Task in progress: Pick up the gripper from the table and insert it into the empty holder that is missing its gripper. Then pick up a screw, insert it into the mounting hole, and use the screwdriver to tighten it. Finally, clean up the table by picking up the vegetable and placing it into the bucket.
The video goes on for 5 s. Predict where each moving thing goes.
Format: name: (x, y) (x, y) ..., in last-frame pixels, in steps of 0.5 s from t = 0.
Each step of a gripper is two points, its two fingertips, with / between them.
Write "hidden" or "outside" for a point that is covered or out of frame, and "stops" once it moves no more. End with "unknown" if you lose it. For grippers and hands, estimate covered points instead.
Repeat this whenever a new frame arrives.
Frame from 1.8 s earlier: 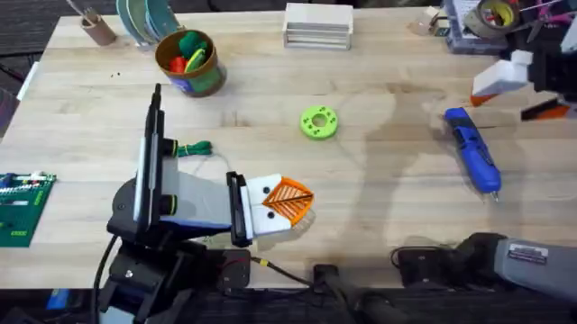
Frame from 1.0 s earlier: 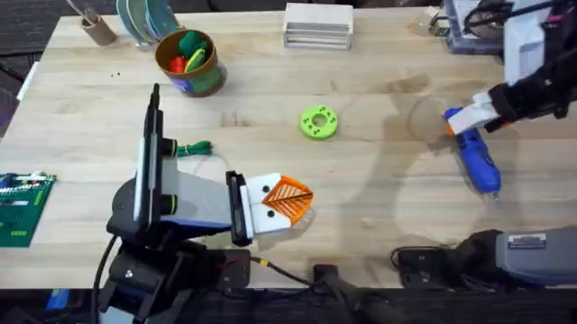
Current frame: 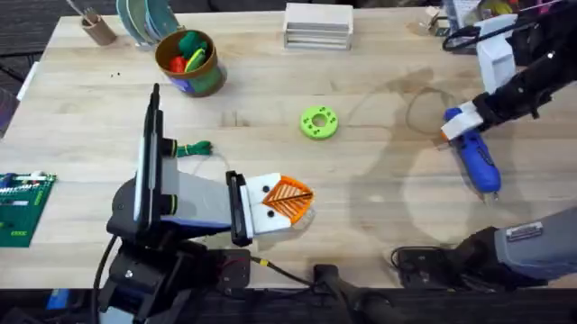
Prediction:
blue electric screwdriver: (473, 151) (473, 152) (472, 153) (470, 154) (467, 154) (468, 154) (495, 114) (525, 79) (501, 65) (443, 57) (357, 60)
right gripper: (442, 139)/(479, 129) (443, 137)/(474, 131) (444, 136)/(470, 132) (444, 136)/(467, 134) (444, 134)/(466, 133) (444, 134)/(467, 133) (477, 90)/(497, 91) (508, 51)/(525, 55) (499, 37)/(523, 33) (448, 26)/(480, 15) (355, 31)/(388, 6)

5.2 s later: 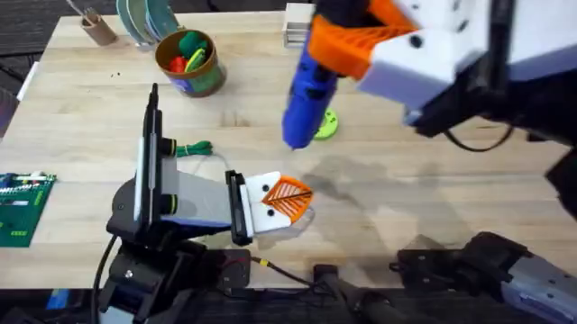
blue electric screwdriver: (321, 63) (275, 90) (255, 108) (256, 104) (256, 106) (255, 108) (254, 105) (256, 106) (258, 111) (286, 91) (315, 72)
right gripper: (313, 36)/(346, 5) (252, 93)/(281, 51) (233, 113)/(255, 70) (233, 110)/(257, 66) (232, 111)/(256, 68) (232, 113)/(254, 70) (231, 109)/(254, 66) (233, 110)/(257, 67) (234, 114)/(258, 72) (264, 91)/(284, 59) (294, 68)/(311, 46)

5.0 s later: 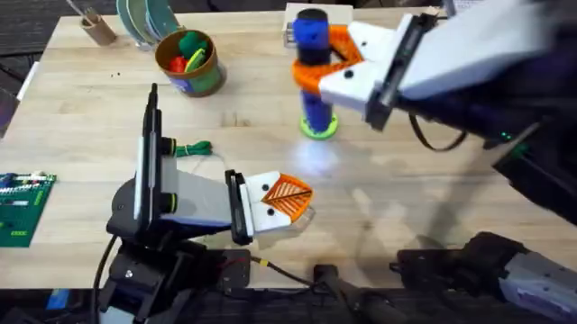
blue electric screwdriver: (315, 72) hidden hidden hidden hidden (385, 86) stops
left gripper: (312, 190)/(312, 193) (312, 190)/(312, 192) (312, 189)/(312, 192) (312, 189)/(312, 192) (310, 184)/(314, 198) (303, 162)/(319, 219) (292, 148)/(316, 199) (282, 134)/(312, 179) (225, 115)/(273, 138) (187, 104)/(240, 126) (178, 108)/(224, 135)
right gripper: (294, 68)/(311, 46) (321, 78)/(333, 56) (349, 88)/(355, 66) (354, 102)/(370, 53) (364, 77)/(396, 38) (382, 28)/(432, 33) (377, 72)/(405, 73) (372, 115)/(379, 113) (367, 121)/(369, 118) stops

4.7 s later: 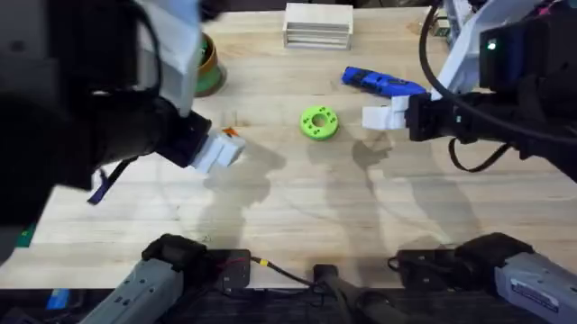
left gripper: (180, 102)/(230, 130) (177, 112)/(220, 138) (173, 121)/(210, 144) (175, 129)/(210, 152) (177, 136)/(210, 159) (183, 142)/(204, 157) (188, 148)/(198, 154) (183, 140)/(190, 146) (171, 135)/(192, 150) (164, 132)/(195, 155) (171, 139)/(199, 159)

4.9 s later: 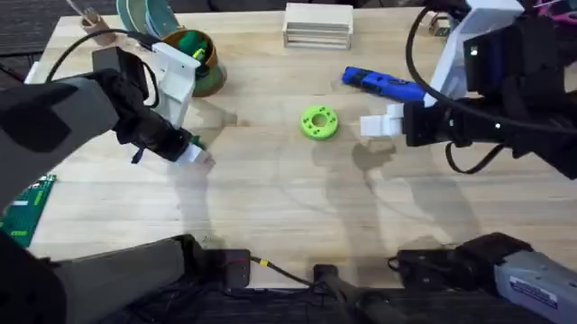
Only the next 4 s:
green toy vegetable bundle: (184, 147) (182, 142) (180, 137) (164, 111) (145, 61) (153, 42) (171, 51) (182, 56) hidden
left gripper: (170, 140)/(201, 161) (172, 137)/(193, 151) (174, 134)/(185, 141) (160, 107)/(169, 114) (140, 58)/(150, 66) (149, 39)/(159, 47) (158, 36)/(179, 53) (151, 30)/(193, 61) (140, 39)/(195, 73)

